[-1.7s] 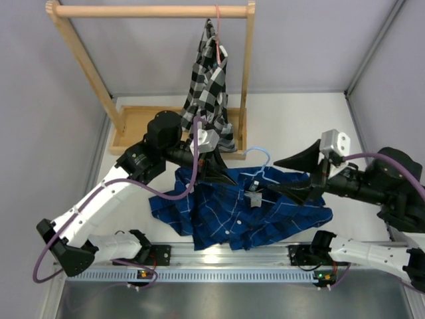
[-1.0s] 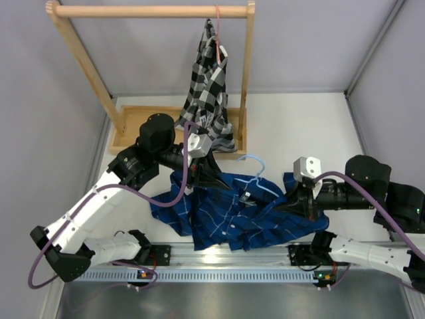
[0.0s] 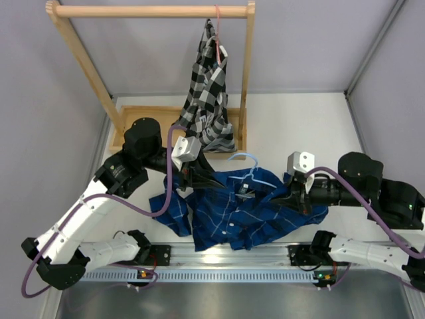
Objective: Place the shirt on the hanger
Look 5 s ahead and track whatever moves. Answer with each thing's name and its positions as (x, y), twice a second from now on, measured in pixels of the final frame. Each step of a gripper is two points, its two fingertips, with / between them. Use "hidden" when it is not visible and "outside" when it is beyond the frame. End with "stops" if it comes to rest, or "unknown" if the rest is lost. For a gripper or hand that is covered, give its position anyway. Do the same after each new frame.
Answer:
blue plaid shirt: (236, 209) (229, 196) (223, 182) (187, 160) (162, 116) (162, 111) (160, 135) (164, 124) (168, 113) stops
light blue hanger: (247, 181) (232, 155) (218, 130) (170, 91) (162, 40) (158, 39) (145, 84) (144, 53) (159, 38) (160, 39) (163, 40)
robot's left gripper: (226, 185)/(226, 185) (215, 142)/(223, 173) (121, 158)/(146, 171) (106, 169)/(132, 167) (94, 173)/(120, 165) (96, 173)/(122, 165) (96, 172)/(122, 165) (99, 170)/(125, 163) (103, 169)/(129, 163) stops
robot's right gripper: (269, 200)/(269, 199) (274, 193)/(274, 193) (257, 180)/(257, 180) (186, 135)/(186, 135) (155, 88)/(155, 88) (156, 96)/(156, 96) (145, 115)/(145, 115) (145, 82)/(145, 82) (158, 67)/(158, 67) (166, 66)/(166, 66) (163, 69)/(163, 69)

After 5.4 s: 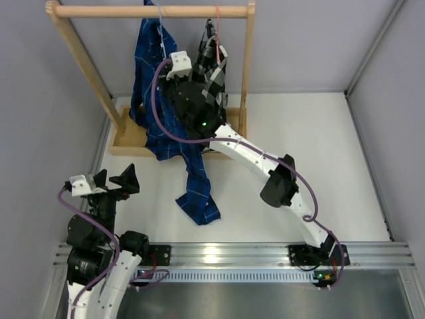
blue plaid shirt: (167, 112) (168, 120) stops
robot's left gripper: (105, 168)/(132, 163) (106, 168)/(132, 163) (106, 167)/(131, 159) (114, 165)/(139, 158) (124, 164)/(148, 159) (128, 164)/(153, 162) (127, 164)/(151, 162) (123, 165)/(148, 161) (126, 165)/(150, 162) (130, 164)/(154, 162) (131, 164)/(155, 163)
robot's right gripper: (161, 70)/(161, 70) (152, 75)/(165, 71) (155, 83)/(188, 68) (266, 131)/(297, 123) (302, 154)/(331, 154) (310, 159)/(340, 161) (305, 162)/(334, 162) (302, 162)/(331, 161) (301, 162)/(330, 161) (299, 159)/(328, 157) (304, 159)/(334, 158)

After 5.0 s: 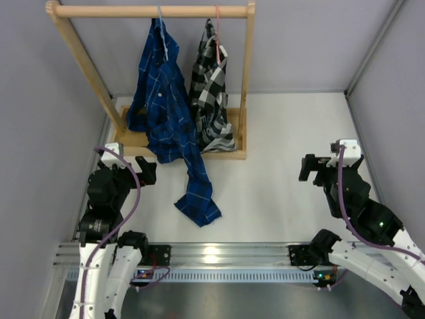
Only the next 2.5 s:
robot's right gripper: (304, 159)/(334, 158) (302, 158)/(332, 158) (305, 158)/(335, 159) (313, 161)/(343, 162) stops

